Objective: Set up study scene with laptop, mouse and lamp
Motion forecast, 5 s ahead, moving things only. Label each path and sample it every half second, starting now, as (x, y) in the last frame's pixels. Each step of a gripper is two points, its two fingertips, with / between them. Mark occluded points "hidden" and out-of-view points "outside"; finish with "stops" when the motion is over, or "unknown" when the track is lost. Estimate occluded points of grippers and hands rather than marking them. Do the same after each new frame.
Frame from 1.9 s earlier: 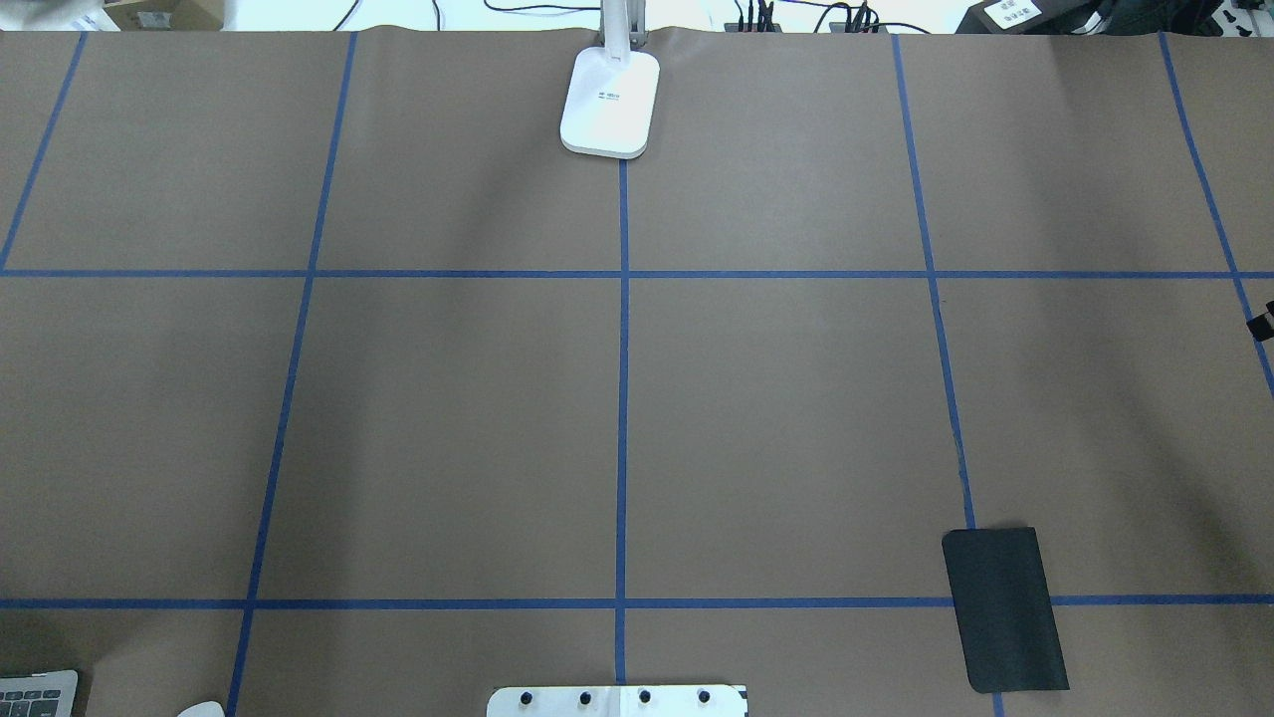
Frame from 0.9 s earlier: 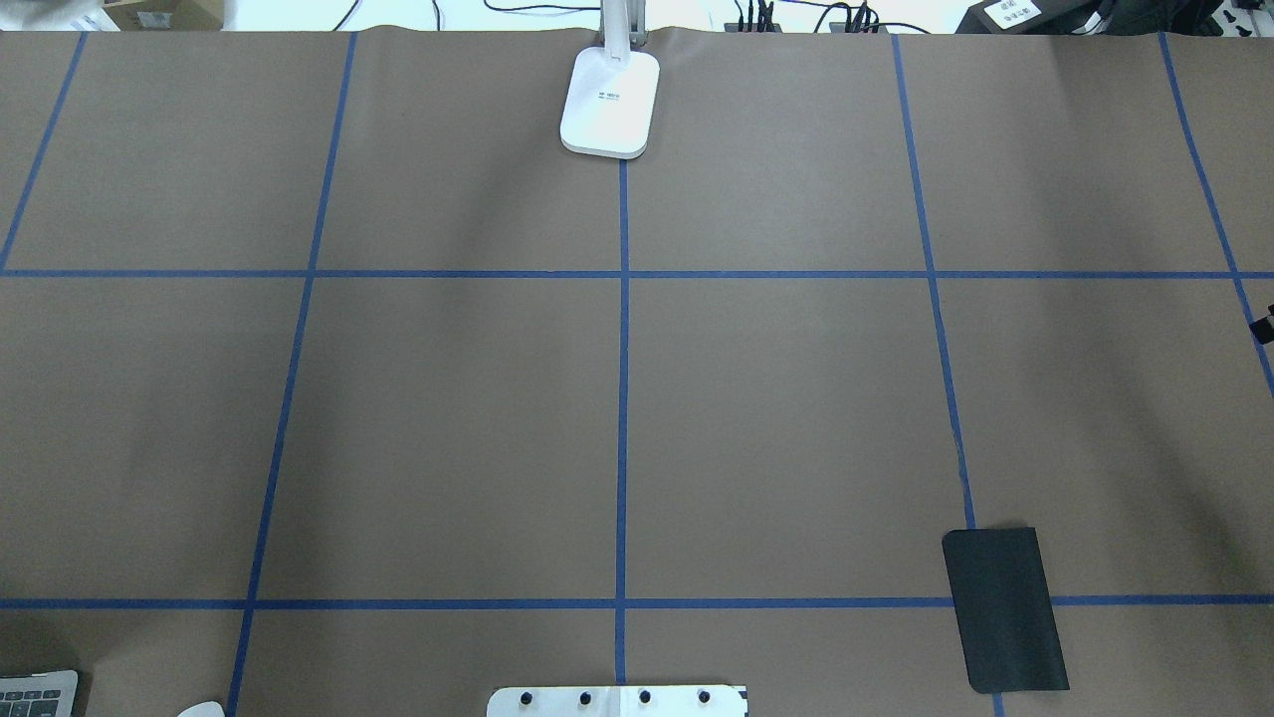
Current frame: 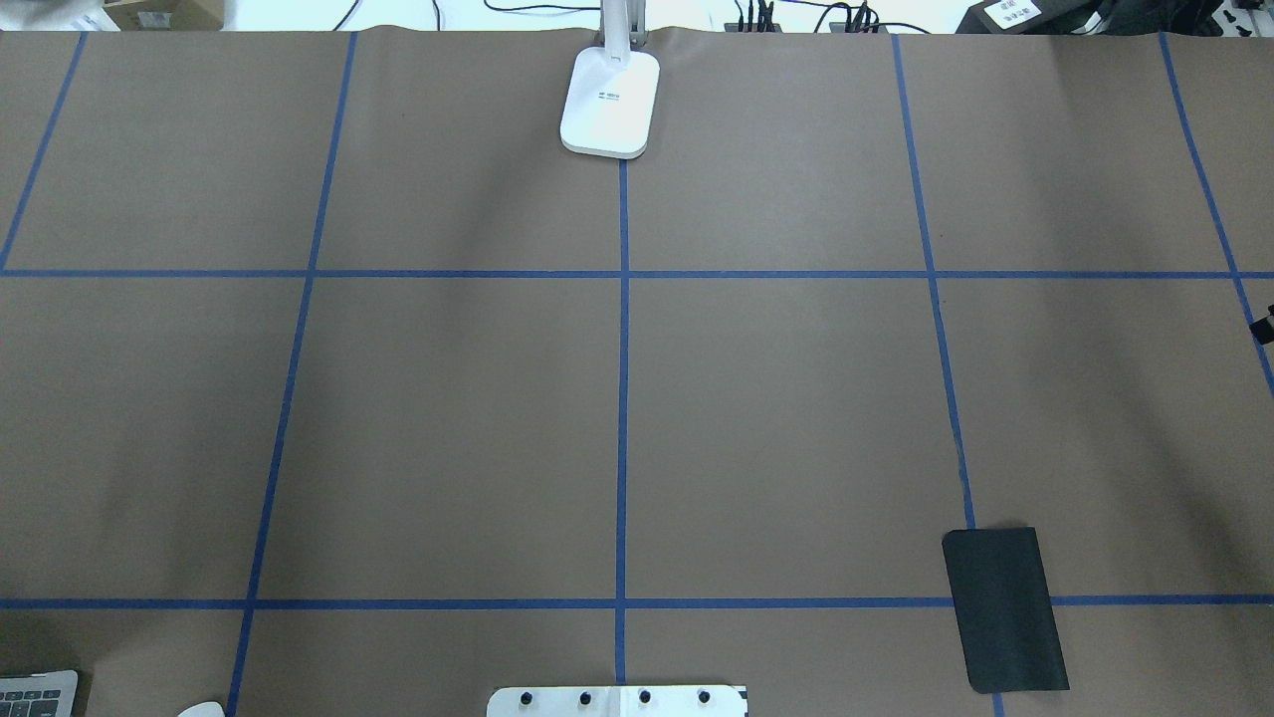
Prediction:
grey open laptop: (36, 695) (36, 695) (36, 695) (36, 695) (36, 695) (36, 695) (36, 693) (36, 690) (36, 688) (36, 678) (38, 653)

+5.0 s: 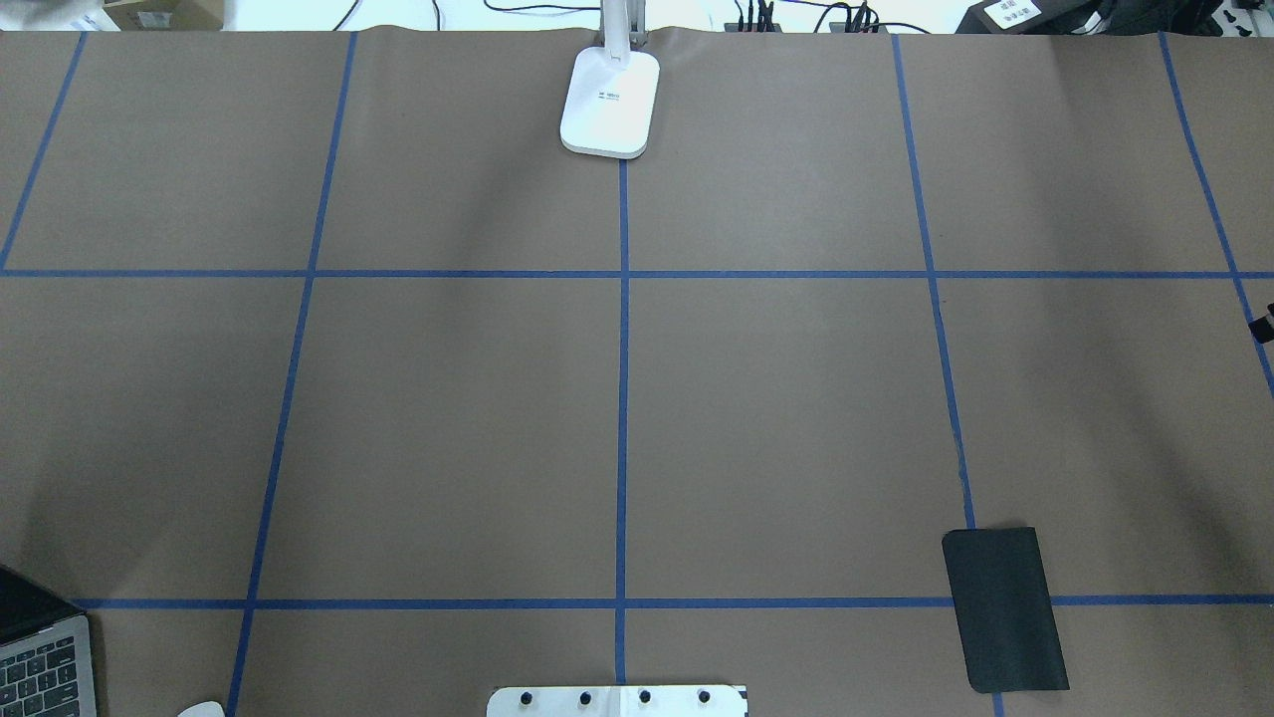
grey open laptop: (38, 653) (38, 649) (41, 634) (46, 597) (50, 548) (56, 492) (67, 423) (83, 371) (141, 337) (204, 328) (252, 300)
robot's left gripper: outside outside outside outside outside outside outside outside outside (36, 232)/(35, 237) (115, 191)/(114, 196)
robot's right gripper: (1245, 336)/outside (1245, 336)/outside (1244, 335)/outside (1240, 330)/outside (1235, 323)/outside (1235, 323)/outside (1235, 323)/outside (1236, 323)/outside (1242, 317)/outside (1256, 310)/outside (1251, 302)/outside

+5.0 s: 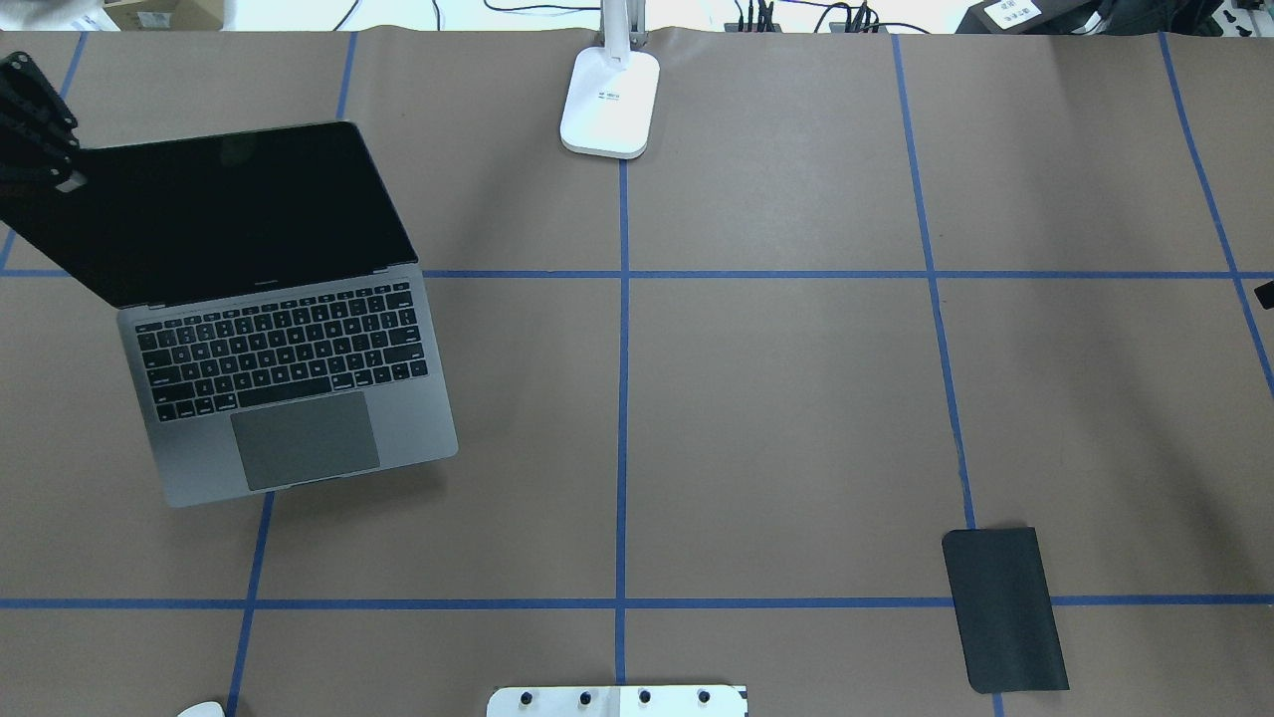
grey open laptop: (251, 301) (299, 276) (347, 251) (385, 232) (401, 224) (409, 220) (416, 218) (422, 217) (429, 224) (435, 230) (437, 234)
robot's left gripper: (114, 191)/(113, 196) (192, 163)/(191, 167) (261, 132)/(260, 137) (298, 116)/(297, 120) (325, 106)/(324, 110) (336, 102)/(335, 106) (342, 101)/(341, 104) (352, 101)/(350, 104) (370, 114)/(369, 117) stops
robot's right gripper: (1251, 302)/outside (1235, 278)/outside (1202, 276)/(1271, 253) (1187, 279)/(1254, 255) (1174, 282)/(1239, 256) (1169, 283)/(1234, 257) (1167, 283)/(1232, 257) (1165, 284)/(1230, 257) (1162, 284)/(1225, 257) stops

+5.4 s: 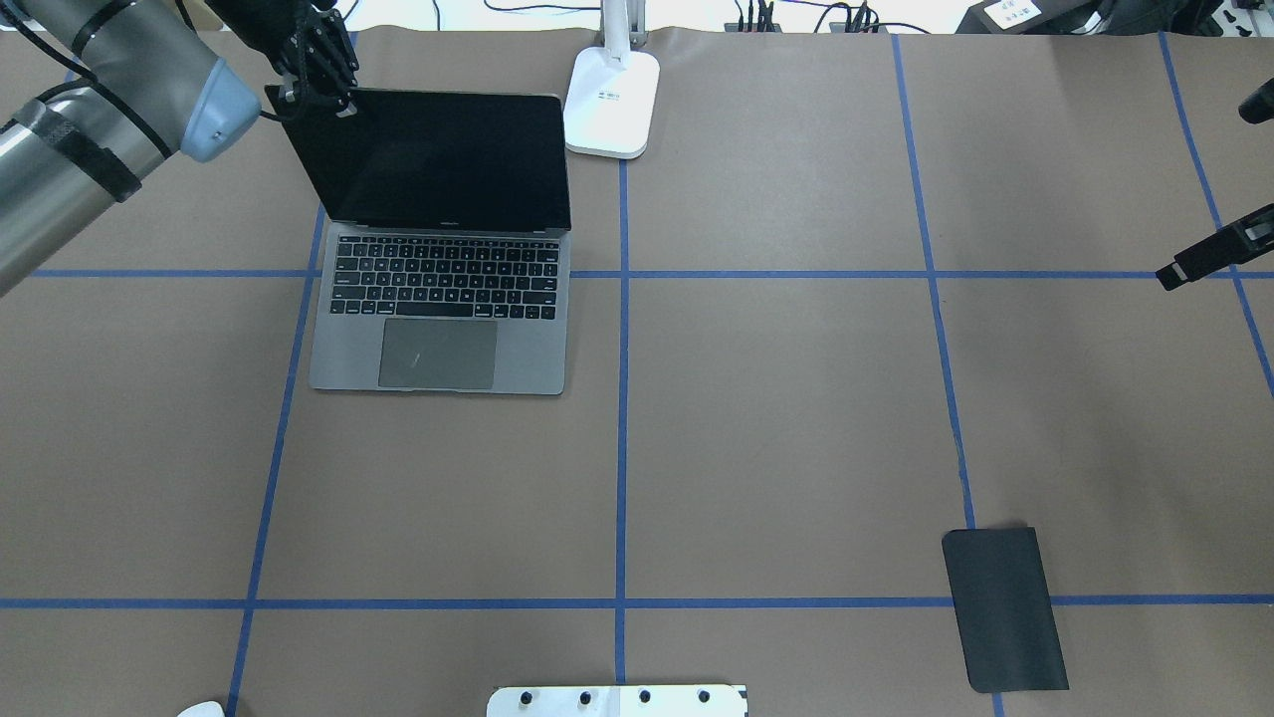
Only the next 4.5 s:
robot's left gripper: (372, 125)/(370, 128) (360, 136)/(359, 139) (363, 134)/(360, 142) (371, 106)/(355, 150) (304, 80)/(285, 148) (134, 132)/(127, 197) (28, 249)/(43, 293) outside outside/(46, 385) (27, 438)/(101, 436)
robot's right gripper: (1155, 284)/(1217, 256) (1155, 284)/(1218, 256) (1155, 285)/(1218, 257) (1154, 286)/(1217, 258) (1132, 294)/(1191, 268) (1090, 344)/(1148, 324) (1049, 405)/(1113, 390) (1012, 465)/(1077, 449) (1001, 523)/(1065, 500) (1002, 551)/(1066, 527)

